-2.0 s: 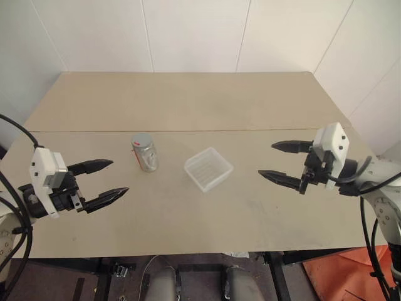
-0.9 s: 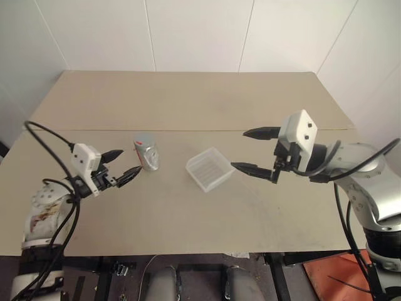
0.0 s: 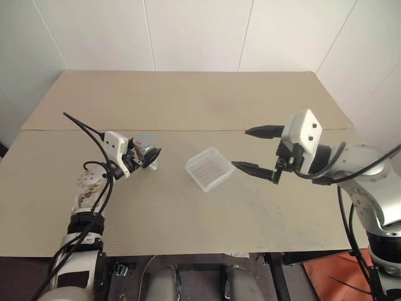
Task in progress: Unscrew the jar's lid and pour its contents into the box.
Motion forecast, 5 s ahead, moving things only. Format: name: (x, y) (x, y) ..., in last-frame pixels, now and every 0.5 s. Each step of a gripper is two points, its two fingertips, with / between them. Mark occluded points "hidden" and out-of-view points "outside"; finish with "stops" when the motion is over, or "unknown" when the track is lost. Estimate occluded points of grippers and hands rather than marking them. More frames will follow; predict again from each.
clear jar with red tape: (147, 154) (148, 152) (166, 147) (171, 146) (171, 157) (164, 149) (170, 144) (161, 146) (166, 144) (166, 142) (162, 145)
gray lid with red mark: (143, 140) (144, 134) (163, 125) (167, 125) (167, 134) (159, 127) (166, 123) (158, 125) (162, 123) (163, 121) (159, 124)
left gripper: (139, 137)/(161, 149) (156, 137)/(165, 150) (179, 134)/(185, 149) (184, 134)/(190, 150) (185, 148)/(190, 167) (178, 138)/(183, 156) (183, 133)/(187, 149) (179, 134)/(180, 151) (181, 133)/(185, 149) (180, 131)/(185, 147) (177, 133)/(182, 150)
right gripper: (244, 132)/(231, 162) (216, 116)/(201, 147) (175, 106)/(161, 134) (162, 111)/(152, 132) (151, 123)/(160, 148) (174, 107)/(170, 137) (162, 105)/(149, 132) (196, 101)/(180, 124) (172, 98)/(156, 128) (163, 103)/(148, 131) (180, 104)/(168, 133)

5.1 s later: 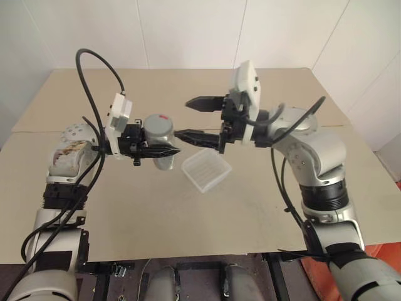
clear jar with red tape: (161, 145) (166, 143) (161, 143) (162, 143) (163, 143) (159, 138) (166, 125) (196, 118) (213, 124) (183, 112) (179, 117)
gray lid with red mark: (158, 125) (162, 122) (158, 122) (158, 122) (162, 112) (202, 113) (255, 154) (259, 166) stops
left gripper: (176, 134)/(181, 150) (180, 132)/(185, 148) (177, 131)/(181, 147) (178, 132)/(182, 148) (182, 132)/(183, 148) (177, 128)/(179, 143) (178, 117)/(185, 126) (201, 117)/(213, 114) (225, 127)/(230, 127) (182, 111)/(196, 113) (177, 116)/(192, 118)
right gripper: (185, 104)/(174, 134) (157, 103)/(141, 132) (172, 104)/(160, 133) (174, 106)/(163, 135) (161, 102)/(150, 126) (201, 107)/(188, 124) (255, 143)/(242, 155) (254, 142)/(241, 160) (244, 141)/(232, 159) (242, 141)/(228, 159) (241, 142)/(228, 160)

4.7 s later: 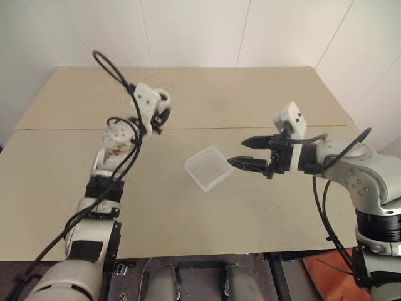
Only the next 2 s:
clear jar with red tape: (160, 107) (192, 124) (217, 135) (207, 122) (162, 130)
left gripper: (150, 104)/(171, 108) (194, 123)/(206, 125) (229, 137)/(235, 138) (214, 122)/(224, 118) (152, 124)/(175, 130)
right gripper: (241, 143)/(227, 161) (242, 142)/(229, 160) (244, 139)/(230, 157) (244, 136)/(230, 155) (247, 134)/(232, 152)

